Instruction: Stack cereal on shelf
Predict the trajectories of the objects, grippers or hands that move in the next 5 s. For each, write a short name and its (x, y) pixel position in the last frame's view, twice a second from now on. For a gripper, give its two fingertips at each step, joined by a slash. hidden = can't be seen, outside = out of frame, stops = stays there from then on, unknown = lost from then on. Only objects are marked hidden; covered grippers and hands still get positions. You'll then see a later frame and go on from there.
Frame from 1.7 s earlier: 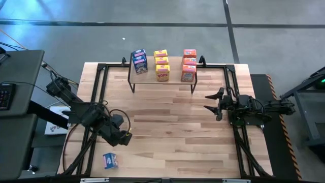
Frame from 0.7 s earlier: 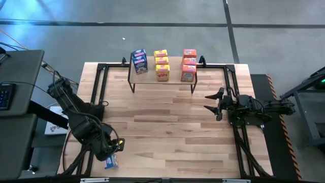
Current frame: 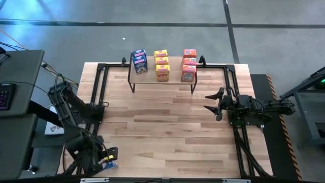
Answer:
blue cereal box: (110, 161) (110, 161) (110, 161) (110, 161) (111, 160) (116, 154) (125, 134) (130, 109) (134, 87) (138, 75) (140, 72)
robot's left gripper: (100, 163)/(110, 161) (102, 165)/(114, 163) (103, 164)/(114, 162) (106, 160)/(115, 160) (108, 156)/(114, 157) (115, 149)/(120, 151) (123, 131)/(127, 135) (128, 107)/(130, 112) (129, 83)/(131, 88) (135, 71)/(135, 76) (139, 69)/(139, 75)

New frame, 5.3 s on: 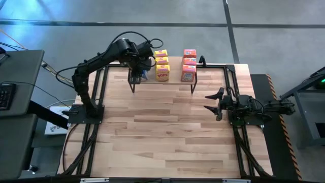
robot's left gripper: (140, 70)/(140, 75) (141, 69)/(141, 74) (141, 67)/(141, 74) (141, 67)/(141, 74) (140, 64)/(140, 72) (136, 61)/(137, 70) (137, 78)/(139, 87) (138, 97)/(140, 106) (138, 107)/(137, 116) stops

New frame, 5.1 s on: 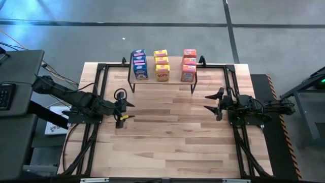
robot's left gripper: (135, 107)/(135, 116) (134, 107)/(134, 116) (135, 107)/(135, 115) (133, 103)/(134, 111) (131, 101)/(132, 110) (130, 100)/(131, 109) (127, 96)/(128, 104) (126, 89)/(128, 97) (125, 87)/(128, 95) (126, 90)/(128, 98) (126, 90)/(129, 98)

